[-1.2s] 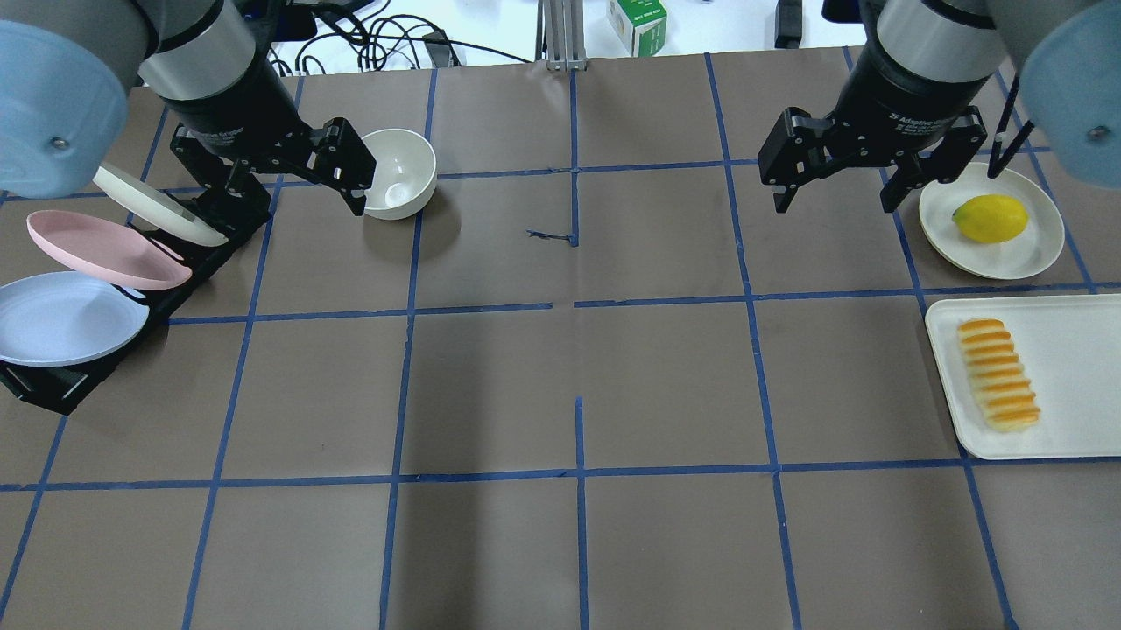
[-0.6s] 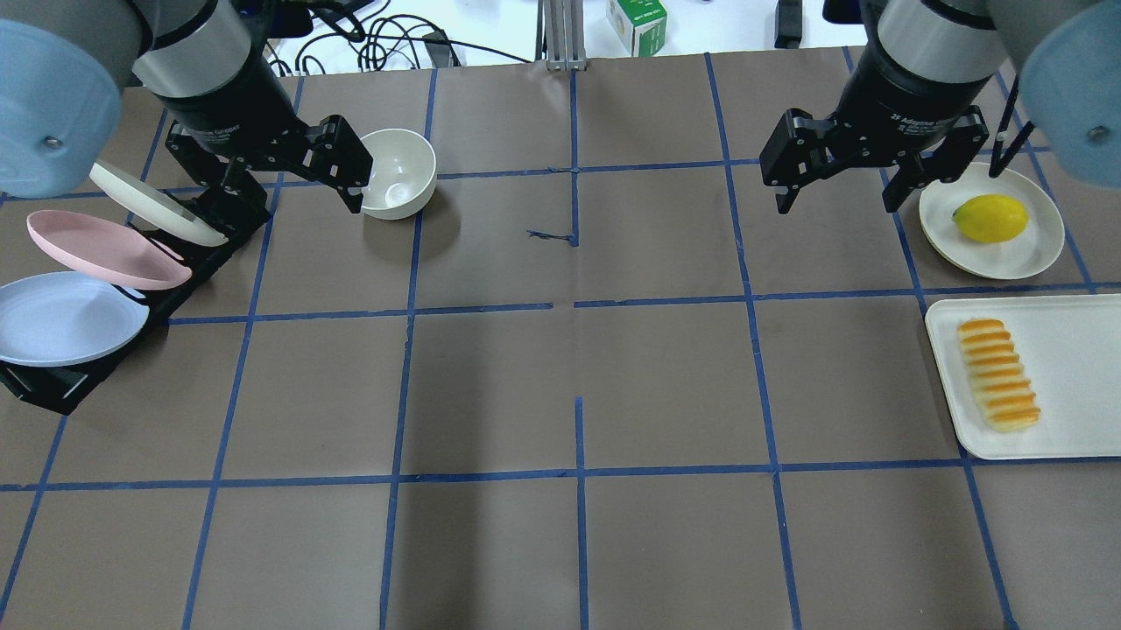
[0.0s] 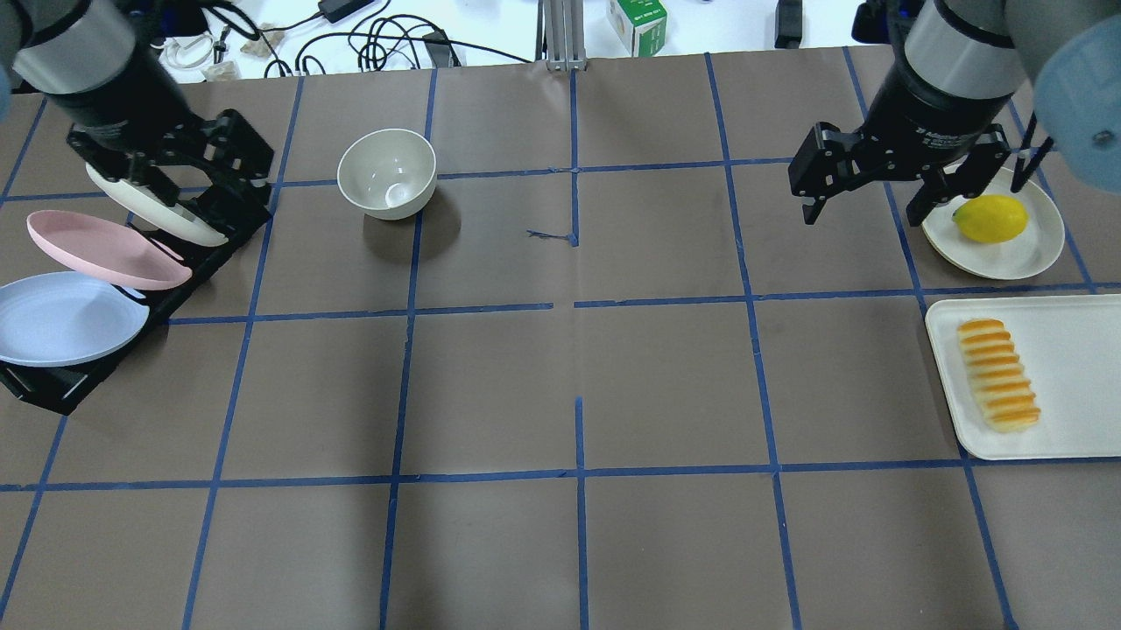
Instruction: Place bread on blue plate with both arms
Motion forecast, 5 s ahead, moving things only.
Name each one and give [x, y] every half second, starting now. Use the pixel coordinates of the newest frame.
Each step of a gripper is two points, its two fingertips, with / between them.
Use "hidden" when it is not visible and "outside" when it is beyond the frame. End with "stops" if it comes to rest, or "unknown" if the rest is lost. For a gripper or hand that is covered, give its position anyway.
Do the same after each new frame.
blue plate: [63, 319] [63, 319] [63, 319] [63, 319] [63, 319] [54, 323] [42, 330] [32, 339] [38, 370] [115, 367] [331, 305]
ridged golden bread: [998, 373] [998, 373] [998, 373] [998, 373] [998, 373] [1001, 375] [1009, 372] [1031, 351] [1034, 289] [990, 230] [871, 221]
robot's left gripper: [181, 200]/[265, 198] [6, 243]/[90, 225] outside outside outside/[18, 315] outside outside outside outside [29, 368]/[29, 368] [252, 301]/[252, 301]
robot's right gripper: [811, 217]/[907, 219] [923, 240]/[1012, 239] [976, 292]/[1054, 287] [983, 328]/[1056, 327] [975, 352]/[1045, 353] [969, 364]/[1037, 366] [983, 370]/[1013, 372] [1016, 345]/[1029, 345] [1030, 280]/[1039, 280] [980, 216]/[990, 217] [864, 204]/[874, 205]

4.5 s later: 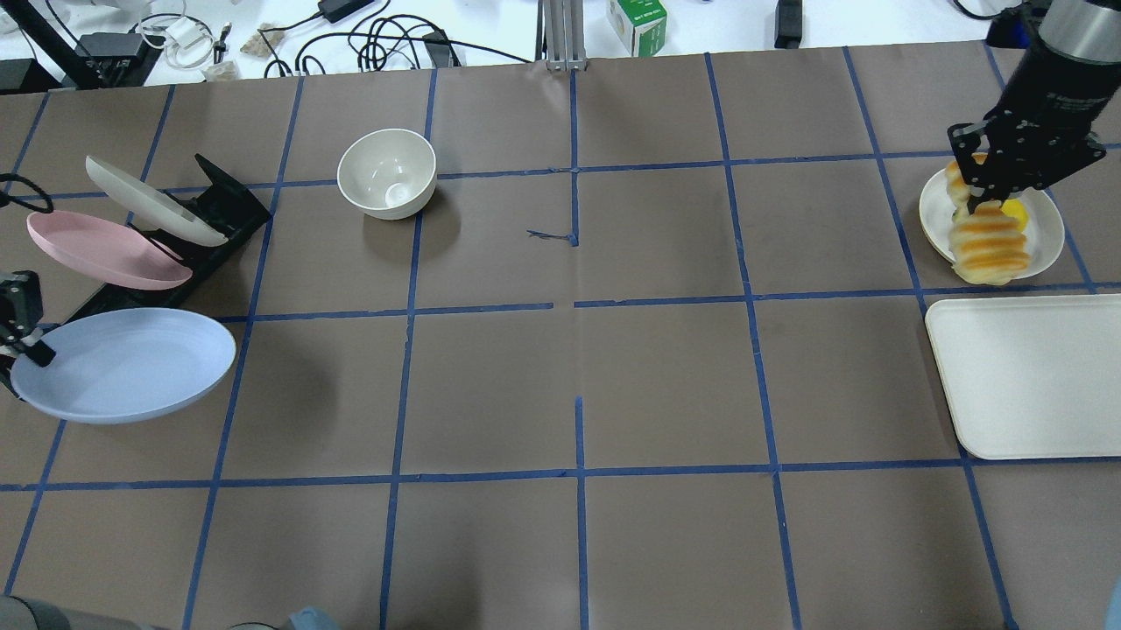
blue plate: [123, 366] [347, 301] [478, 303] [571, 311] [578, 314] stops
ridged golden bread: [986, 226] [862, 221] [780, 229] [702, 244] [635, 274] [589, 303] [564, 327] [566, 342] [562, 335] stops
robot's left gripper: [44, 363]/[44, 363] [270, 297]/[270, 297] [452, 293]/[452, 293] [511, 317]/[511, 317] [501, 310]/[512, 306] [408, 285]/[463, 269] [327, 260]/[402, 251] [268, 236]/[358, 230] [260, 227]/[354, 227] [249, 228]/[345, 229] [246, 230]/[343, 230]
robot's right gripper: [973, 214]/[983, 215] [855, 204]/[865, 205] [764, 208]/[774, 209] [690, 219]/[699, 220] [633, 246]/[641, 246] [579, 278]/[586, 279] [560, 304]/[567, 305] [559, 324]/[580, 325] [540, 304]/[602, 307] [582, 252]/[650, 260] [698, 212]/[782, 214]

